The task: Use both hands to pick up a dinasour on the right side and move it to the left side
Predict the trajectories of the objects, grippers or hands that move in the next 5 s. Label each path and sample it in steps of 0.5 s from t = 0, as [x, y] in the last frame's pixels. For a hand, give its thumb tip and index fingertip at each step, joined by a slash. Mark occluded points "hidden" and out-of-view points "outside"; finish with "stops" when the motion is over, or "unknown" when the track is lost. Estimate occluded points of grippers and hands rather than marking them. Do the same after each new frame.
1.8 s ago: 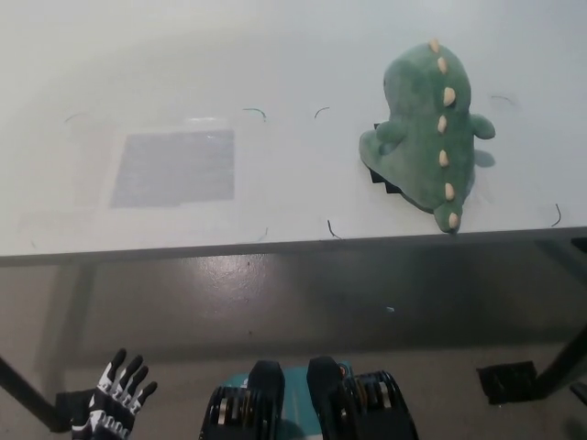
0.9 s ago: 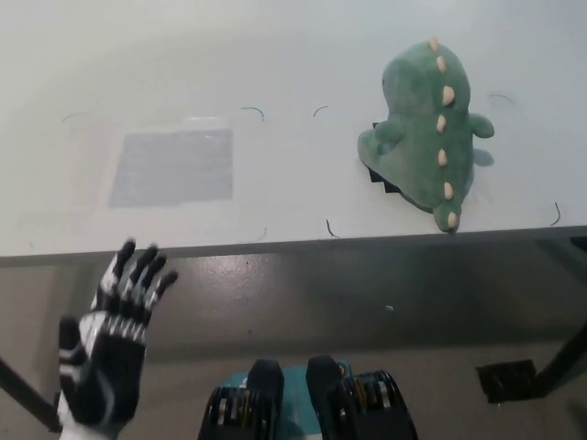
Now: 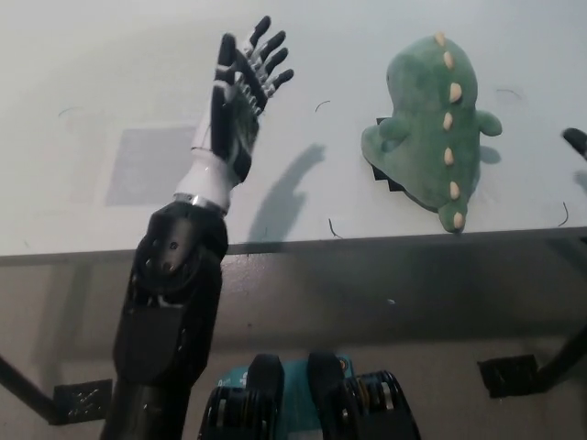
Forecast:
left robot hand: [228, 36]/[267, 18] [274, 41]/[299, 49] [308, 30]/[328, 47] [342, 0]/[363, 18] [339, 0]/[359, 30] [338, 42]/[351, 76] [339, 81]/[351, 113] [347, 74]/[358, 108] [367, 59]/[373, 94] [379, 66]/[384, 102] [378, 76]/[384, 113]
right robot hand: [565, 133]/[585, 73] [506, 136]/[556, 70] [490, 120]/[536, 63] [482, 80]/[521, 40] [482, 79]/[514, 54] [486, 88]/[516, 65] [465, 127]/[492, 106] [445, 105]/[472, 85] [435, 99]/[468, 79] [431, 98]/[468, 76] [420, 104]/[459, 80]

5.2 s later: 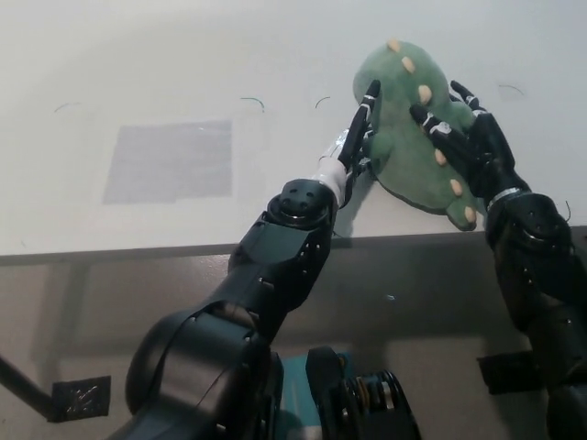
green plush dinosaur: [414, 132] [378, 133] [314, 146] [273, 154] [221, 161] [191, 156] [178, 130] [180, 117] [194, 131] [223, 130] [231, 145]
left robot hand: [375, 82]/[381, 117] [337, 88]/[347, 124] [263, 101]/[278, 128] [219, 120]/[237, 142] [164, 128]/[182, 151] [128, 124]/[149, 147] [118, 95]/[139, 124] [123, 78]/[142, 107] [121, 79]/[141, 111] [91, 67]/[124, 84] [20, 67]/[61, 74]
right robot hand: [413, 108]/[453, 83] [367, 127]/[413, 97] [297, 160]/[349, 116] [260, 172]/[306, 116] [210, 185]/[255, 120] [182, 183]/[221, 110] [172, 158]/[208, 82] [172, 142]/[213, 71] [189, 137]/[224, 66] [223, 101]/[257, 20] [299, 79]/[340, 0]

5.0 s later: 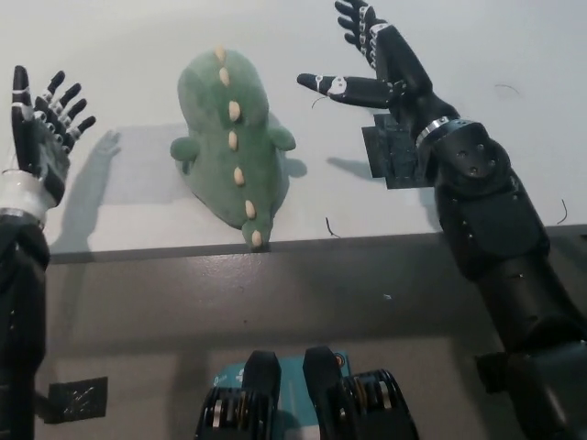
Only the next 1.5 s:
left robot hand: [20, 67]/[61, 74] [0, 108]/[32, 93] [39, 153]/[83, 129] [68, 205]/[109, 177]
right robot hand: [299, 79]/[340, 0] [342, 103]/[382, 5] [394, 170]/[433, 67] [480, 229]/[526, 134]

